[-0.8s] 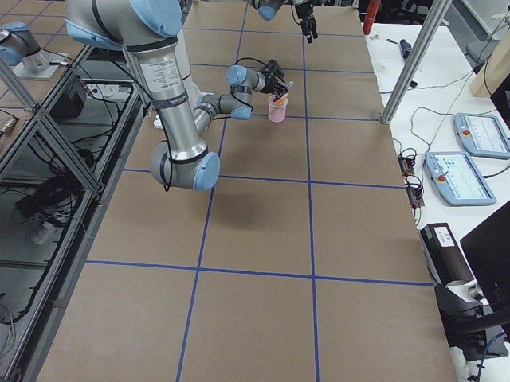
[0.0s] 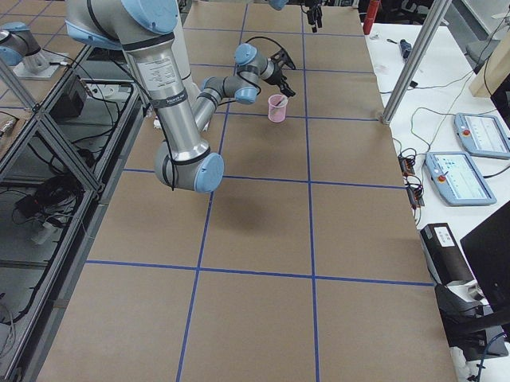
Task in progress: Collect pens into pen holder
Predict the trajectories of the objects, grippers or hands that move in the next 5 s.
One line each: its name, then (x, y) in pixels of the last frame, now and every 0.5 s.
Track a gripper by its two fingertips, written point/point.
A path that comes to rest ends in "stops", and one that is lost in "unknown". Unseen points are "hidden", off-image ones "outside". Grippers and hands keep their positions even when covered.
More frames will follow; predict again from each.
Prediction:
robot's left gripper: (321, 30)/(316, 34) (322, 9)/(318, 15) outside/(310, 4) outside/(299, 3) outside/(296, 3) outside/(297, 2) outside/(295, 0) stops
robot's right gripper: (286, 81)/(294, 95) (296, 108)/(301, 121) (300, 141)/(307, 155) (296, 172)/(300, 188) (307, 200)/(310, 219) (306, 232)/(309, 257) (294, 239)/(294, 266) (292, 239)/(291, 267) (294, 241)/(292, 269) (287, 243)/(284, 272) (285, 245)/(281, 274)

